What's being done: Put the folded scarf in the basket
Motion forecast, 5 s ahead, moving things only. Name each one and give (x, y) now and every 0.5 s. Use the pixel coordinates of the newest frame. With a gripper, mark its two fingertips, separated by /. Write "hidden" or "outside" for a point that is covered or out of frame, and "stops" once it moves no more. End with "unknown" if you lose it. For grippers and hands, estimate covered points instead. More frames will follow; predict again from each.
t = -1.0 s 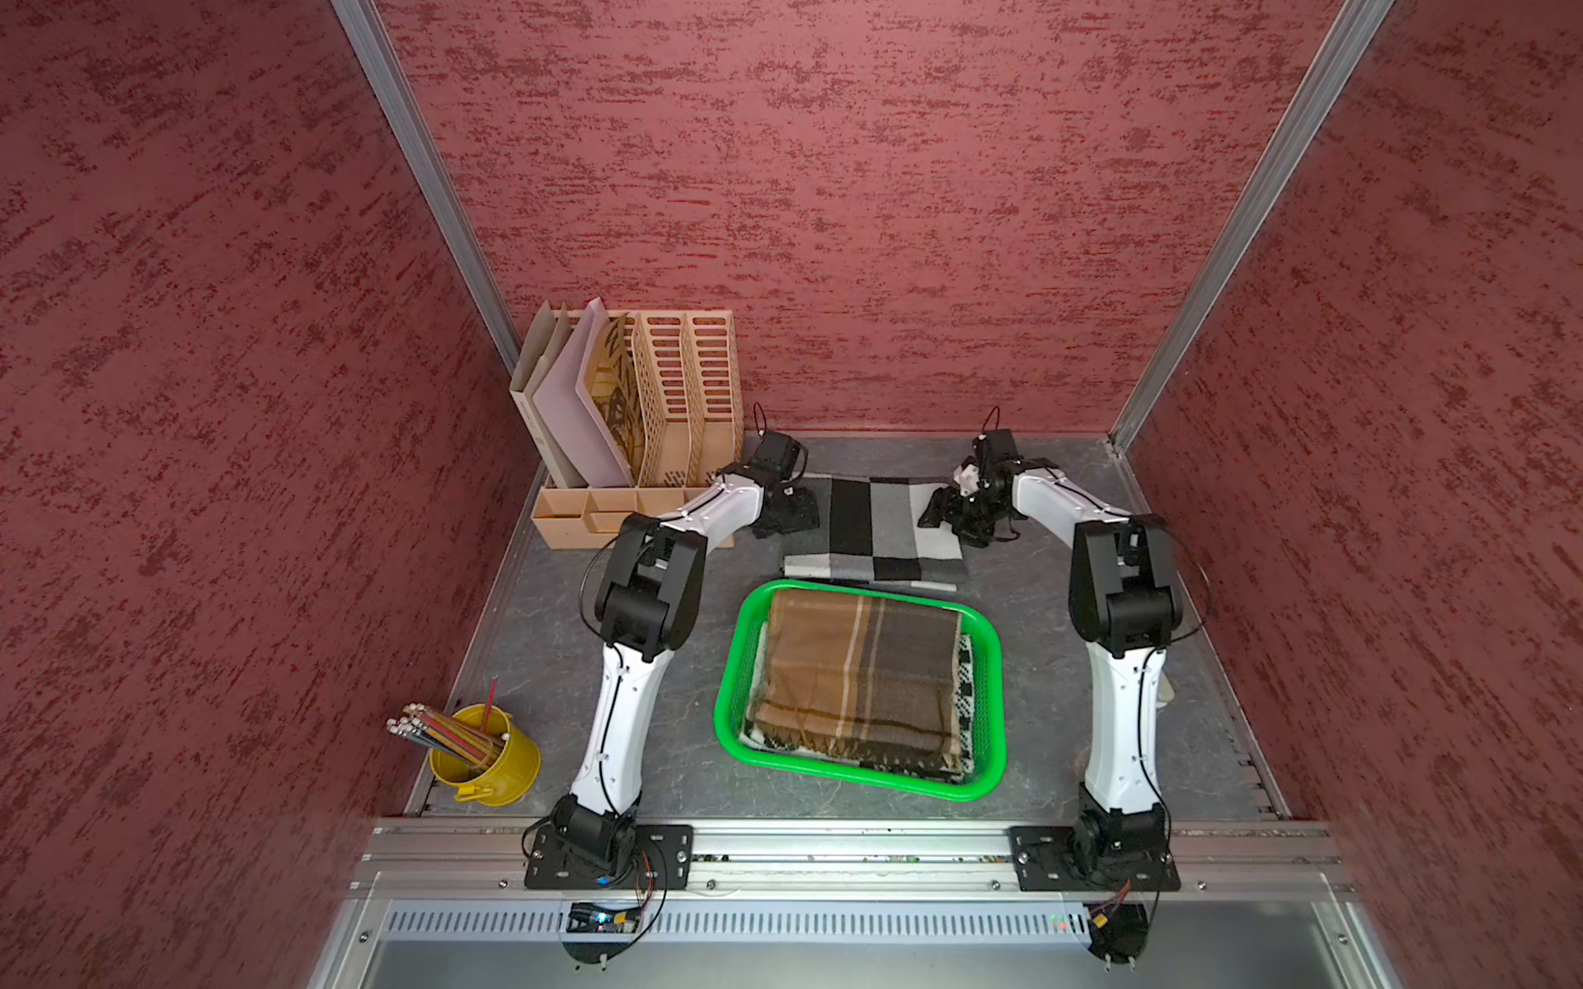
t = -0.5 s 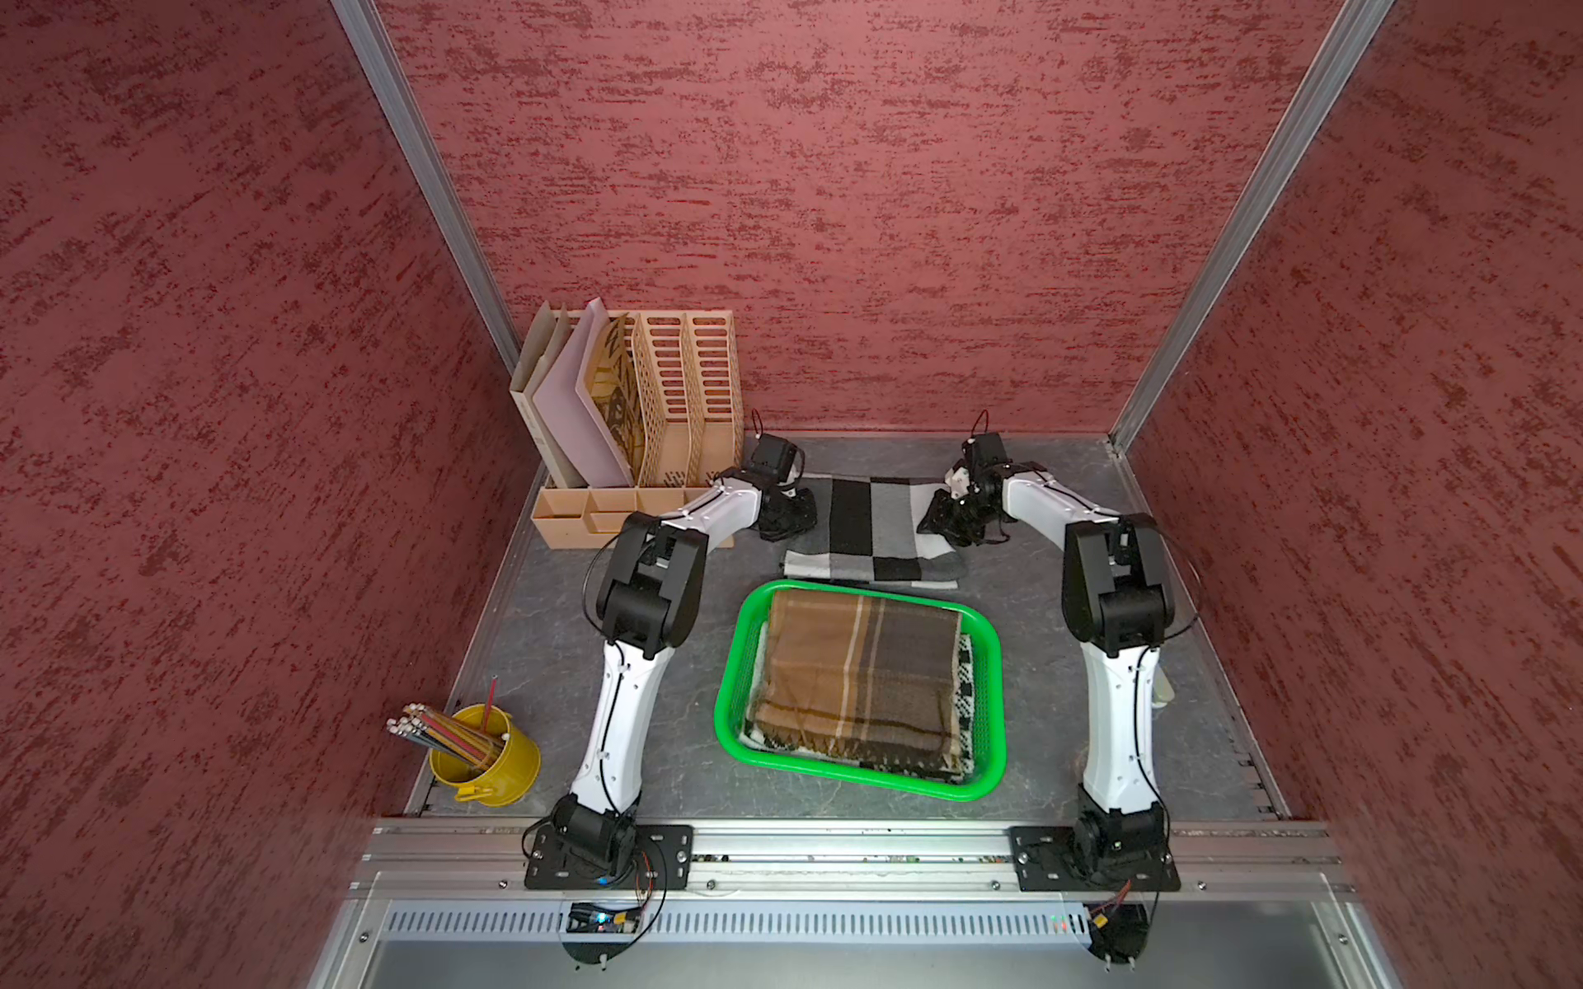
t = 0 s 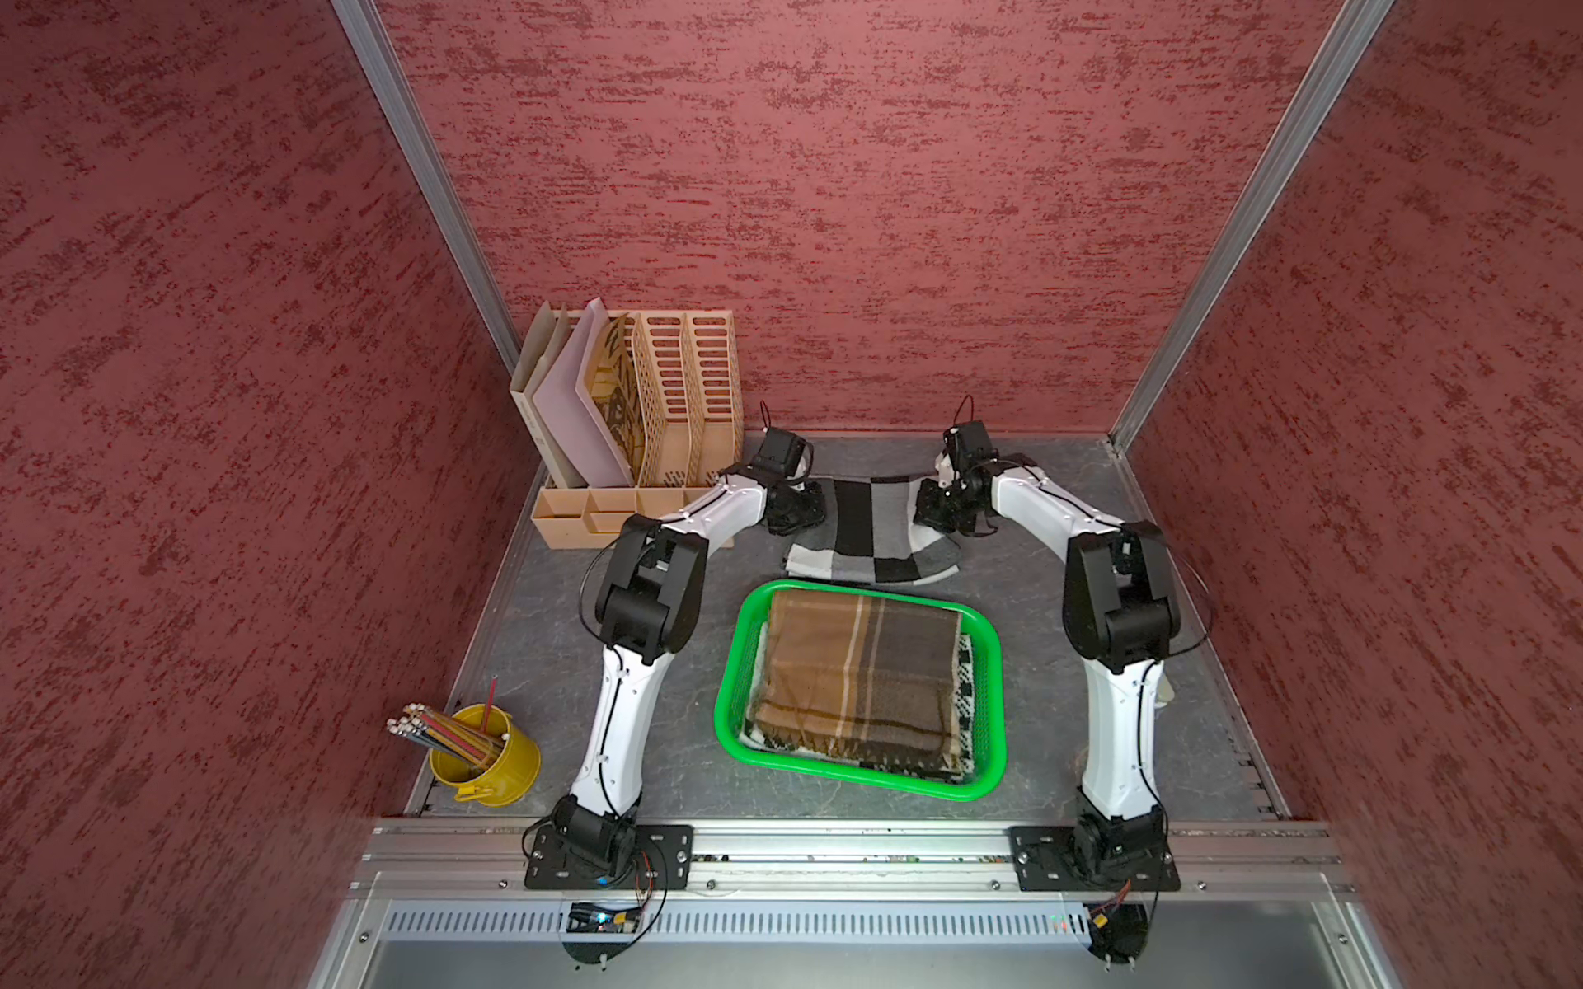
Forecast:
black, white and grey checked scarf: (871, 529) (872, 501) (875, 522) (870, 620) (868, 655) (866, 669) stops
robot's left gripper: (820, 520)/(823, 519) (826, 466)/(830, 465) (815, 483)/(819, 482) (796, 589)/(801, 589) (786, 622)/(790, 622) (785, 633)/(789, 633) (778, 641)/(782, 641) (752, 653)/(776, 652) (751, 654)/(763, 654) (661, 577)/(720, 550) (621, 575)/(684, 570)
robot's right gripper: (918, 518)/(921, 520) (924, 484)/(928, 486) (939, 518)/(943, 519) (932, 632)/(937, 633) (938, 656)/(943, 657) (943, 668)/(949, 669) (941, 675)/(946, 675) (947, 681)/(980, 687) (962, 692)/(981, 696) (976, 575)/(1044, 595) (1016, 533)/(1088, 541)

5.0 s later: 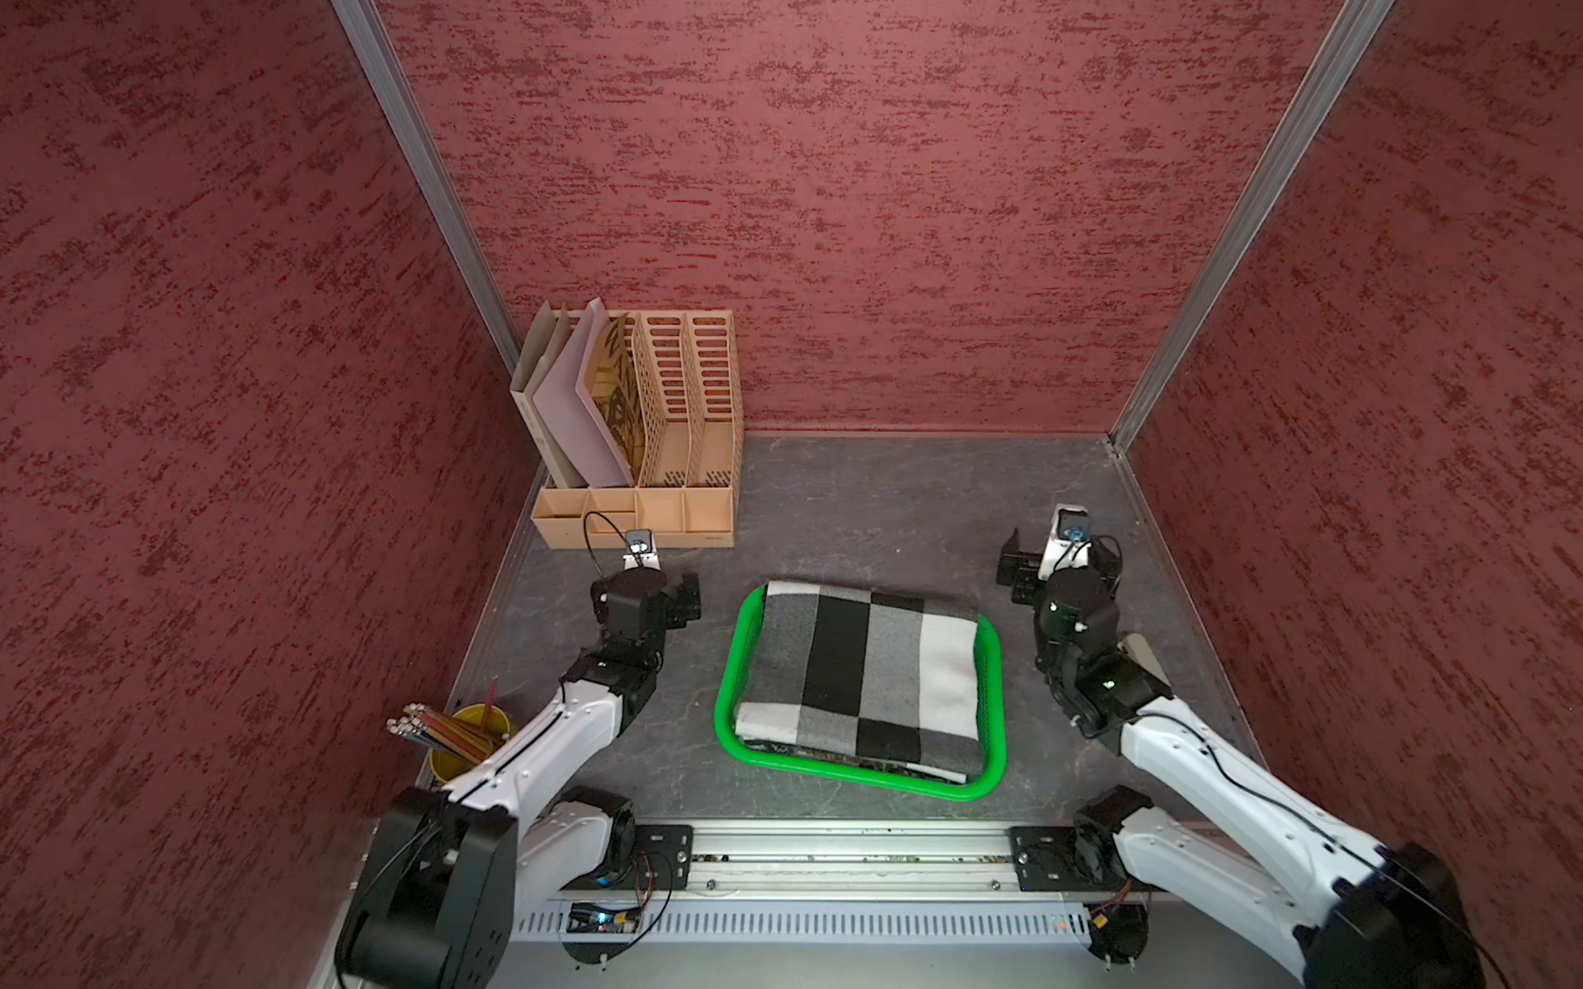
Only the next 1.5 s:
robot's left gripper: (621, 575)/(684, 570) (609, 559)/(670, 552) stops

